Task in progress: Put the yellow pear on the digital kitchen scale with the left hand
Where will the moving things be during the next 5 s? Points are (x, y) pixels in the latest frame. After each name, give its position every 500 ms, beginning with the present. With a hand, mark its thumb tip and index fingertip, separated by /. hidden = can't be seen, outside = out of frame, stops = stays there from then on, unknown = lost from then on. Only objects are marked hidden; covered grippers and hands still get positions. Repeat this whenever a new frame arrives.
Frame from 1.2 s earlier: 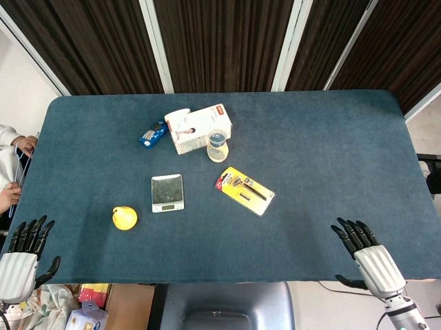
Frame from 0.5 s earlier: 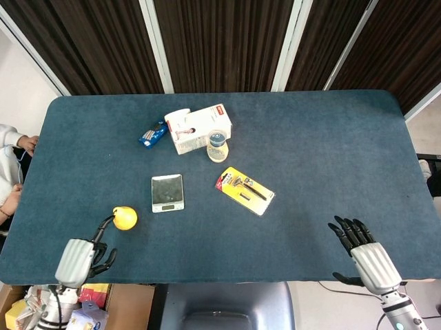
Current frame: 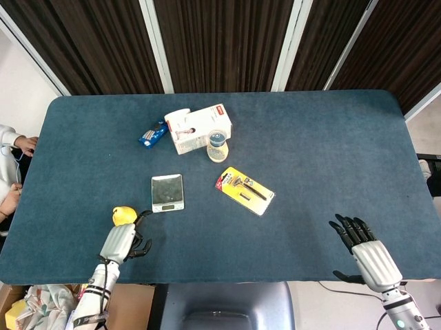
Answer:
left robot hand: (151, 240)/(152, 212) (160, 233)/(161, 208) (155, 230)/(157, 208) (154, 229)/(156, 207) (155, 229)/(156, 207) (154, 231)/(156, 208) (154, 231)/(156, 208) (153, 225)/(153, 199) (141, 219)/(138, 185) (124, 222)/(118, 188) (124, 224)/(119, 193)

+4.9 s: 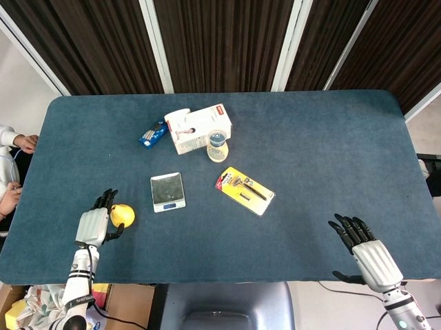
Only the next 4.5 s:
yellow pear: (122, 216) (124, 214) (126, 203) (145, 183) (156, 186) (161, 188) (165, 188) stops
left robot hand: (123, 224)/(117, 190) (126, 223)/(125, 200) (129, 212)/(127, 192) (148, 193)/(145, 172) (159, 194)/(157, 175) (165, 195)/(163, 175) (168, 196)/(166, 172) (170, 196)/(166, 166) (158, 202)/(155, 168) (118, 234)/(119, 197)
right robot hand: (333, 272)/(329, 222) (333, 272)/(329, 222) (333, 272)/(329, 221) (336, 269)/(333, 218) (340, 268)/(340, 217) (340, 269)/(338, 217) (339, 269)/(338, 217) (340, 269)/(338, 217) (338, 270)/(336, 218) (333, 273)/(329, 222)
human hand on the left: (17, 182)/(22, 189) (21, 191)/(23, 194) (21, 195)/(23, 198) stops

